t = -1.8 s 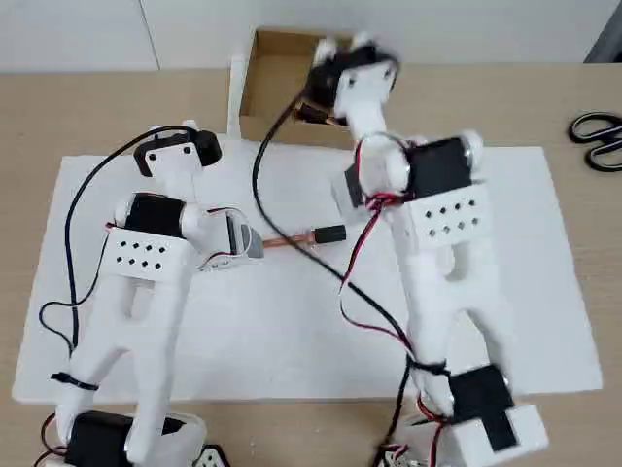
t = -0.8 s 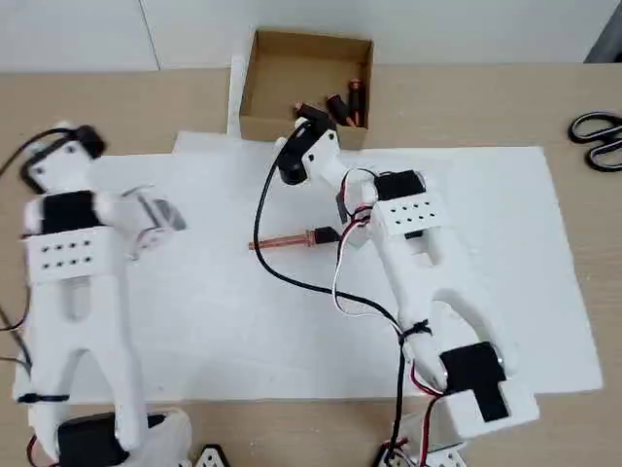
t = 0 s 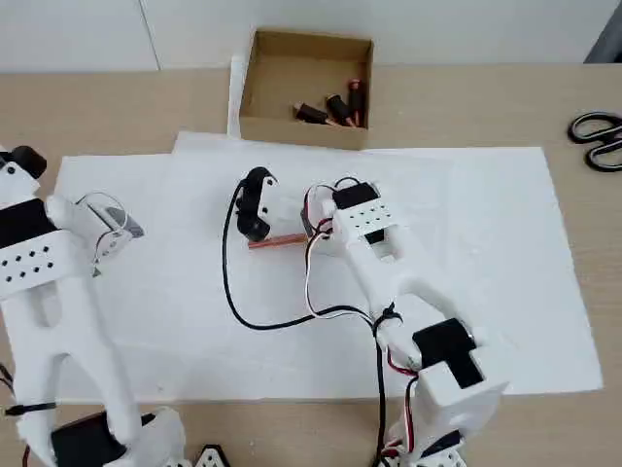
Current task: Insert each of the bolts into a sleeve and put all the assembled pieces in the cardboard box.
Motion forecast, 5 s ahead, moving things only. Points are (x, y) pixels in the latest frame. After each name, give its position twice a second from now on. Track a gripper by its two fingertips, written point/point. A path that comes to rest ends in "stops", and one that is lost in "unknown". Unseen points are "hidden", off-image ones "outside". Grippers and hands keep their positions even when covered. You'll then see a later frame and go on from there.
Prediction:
black sleeve: (329, 234) (328, 233) (327, 235) (327, 236) hidden hidden (360, 232) (365, 236) (368, 241) stops
left gripper: (120, 248)/(144, 233) (120, 248)/(144, 233) (120, 248)/(144, 233) (120, 248)/(144, 233) (120, 248)/(144, 233) (120, 248)/(144, 233) (150, 250)/(175, 239) (210, 245)/(238, 243) (237, 245)/(266, 249) (237, 248)/(266, 255) (237, 249)/(266, 256)
right gripper: (323, 249)/(328, 220) (321, 247)/(324, 219) (320, 251)/(322, 223) (323, 252)/(326, 225) (329, 249)/(337, 226) (339, 239)/(353, 222) (349, 230)/(367, 221) (354, 235)/(374, 230) (357, 240)/(378, 236) stops

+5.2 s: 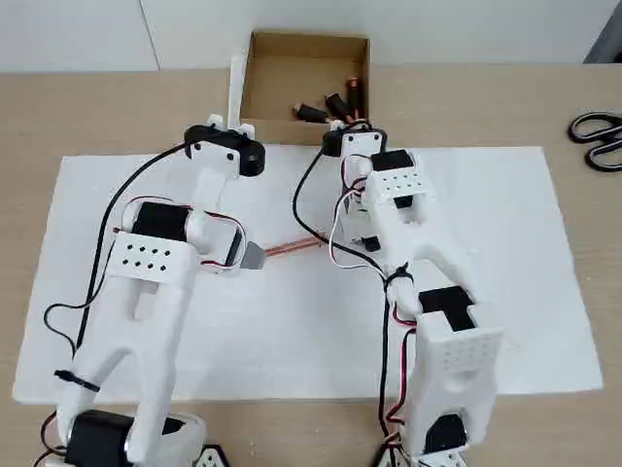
copper bolt: (293, 245) (287, 246) (276, 247) (276, 247) (276, 247) (276, 247) (275, 247) hidden hidden hidden hidden
black sleeve: (369, 242) (375, 239) (367, 239) (372, 229) (412, 226) (418, 226) (419, 226) (419, 226) (419, 226) (417, 226) (410, 223)
left gripper: (237, 249)/(266, 256) (237, 249)/(266, 256) (237, 249)/(266, 256) (251, 255)/(278, 271) (256, 227)/(276, 245) (265, 231)/(278, 254) (276, 237)/(288, 266) (279, 242)/(289, 264) (285, 247)/(292, 262) (289, 239)/(296, 253) (278, 210)/(286, 223)
right gripper: (359, 241)/(380, 238) (364, 238)/(386, 236) (357, 238)/(378, 235) (362, 228)/(383, 225) (401, 223)/(423, 224) (407, 222)/(428, 225) (408, 222)/(430, 225) (408, 222)/(430, 225) (408, 222)/(430, 225) (406, 222)/(427, 225) (400, 220)/(421, 221)

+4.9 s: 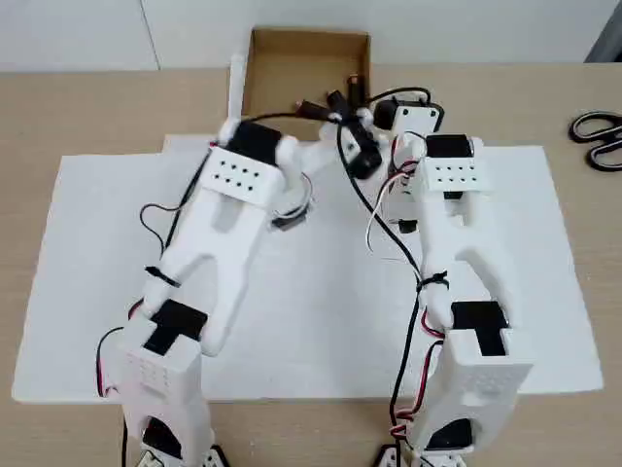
copper bolt: hidden (259, 202) (241, 182) (244, 180) (247, 177) (250, 175) (254, 174) (258, 172) (277, 181) (291, 184) (308, 201)
black sleeve: (407, 226) (423, 212) hidden hidden hidden (367, 205) (357, 214) (346, 222) (332, 232) (315, 250) (316, 251)
left gripper: (283, 213)/(291, 227) (257, 197)/(267, 207) (241, 179)/(254, 187) (242, 169)/(257, 175) (244, 159)/(259, 163) (245, 149)/(262, 151) (249, 153)/(266, 155) (253, 157)/(271, 159) (270, 166)/(287, 166) (284, 172)/(302, 169) (300, 190)/(319, 188)
right gripper: (397, 223)/(418, 224) (412, 208)/(433, 210) (401, 190)/(425, 188) (385, 194)/(409, 191) (369, 198)/(394, 194) (353, 202)/(378, 197) (343, 211)/(368, 205) (333, 219)/(357, 214) (318, 230)/(343, 224) (301, 250)/(326, 242) (302, 251)/(327, 243)

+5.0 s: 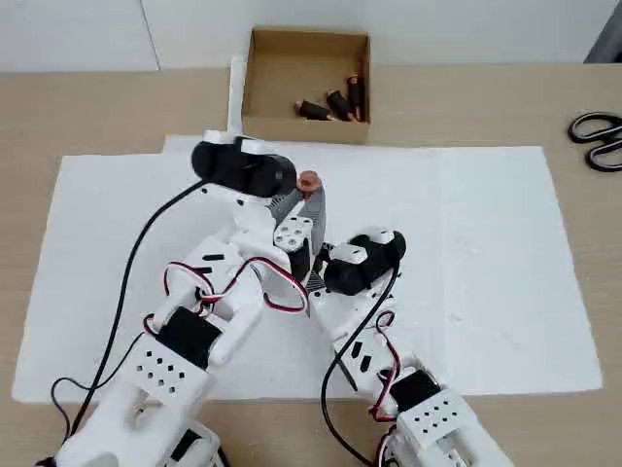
copper bolt: (308, 201) (310, 205) (311, 209) (310, 225) (311, 242) (313, 253) (324, 238) (372, 168) (363, 72) (343, 75) (343, 87)
black sleeve: (316, 251) (316, 251) (316, 251) hidden hidden (315, 253) (326, 238) (372, 169) (363, 68) (342, 72) (342, 84)
left gripper: (300, 190)/(319, 188) (302, 194)/(320, 191) (303, 197)/(320, 195) (302, 213)/(320, 212) (304, 223)/(328, 226) (294, 219)/(325, 223) (247, 206)/(279, 208) (214, 235)/(247, 240) (207, 247)/(241, 252) stops
right gripper: (302, 251)/(327, 243) (302, 251)/(327, 243) (302, 251)/(327, 243) (302, 252)/(326, 244) (302, 253)/(326, 245) (302, 252)/(327, 244) (311, 236)/(338, 229) (355, 167)/(383, 160) (349, 72)/(375, 67) (332, 75)/(355, 70) (331, 90)/(358, 84)

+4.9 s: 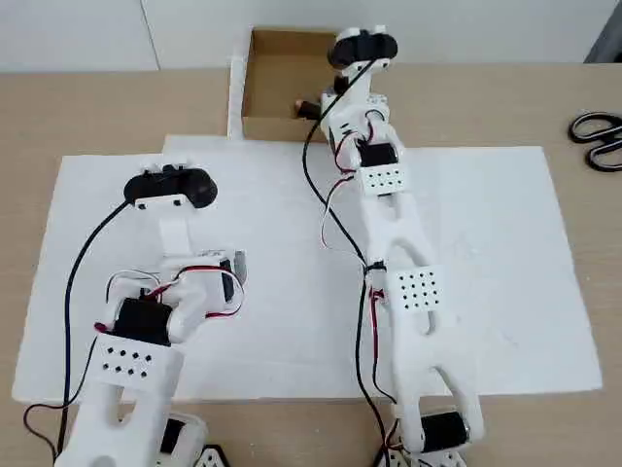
black sleeve: (342, 84) hidden hidden (346, 98) stops
left gripper: (207, 248)/(241, 253) (207, 248)/(241, 253) (207, 248)/(241, 253) (200, 218)/(236, 221) (191, 223)/(226, 225) (188, 246)/(222, 247) (193, 255)/(228, 256) (201, 271)/(233, 273) (204, 281)/(235, 284) stops
right gripper: (331, 90)/(355, 84) (328, 91)/(373, 85) (332, 61)/(399, 60) (345, 31)/(431, 31) (363, 52)/(466, 51) (401, 144)/(508, 148) (449, 234)/(545, 249) (461, 245)/(543, 269) (438, 280)/(515, 296) stops

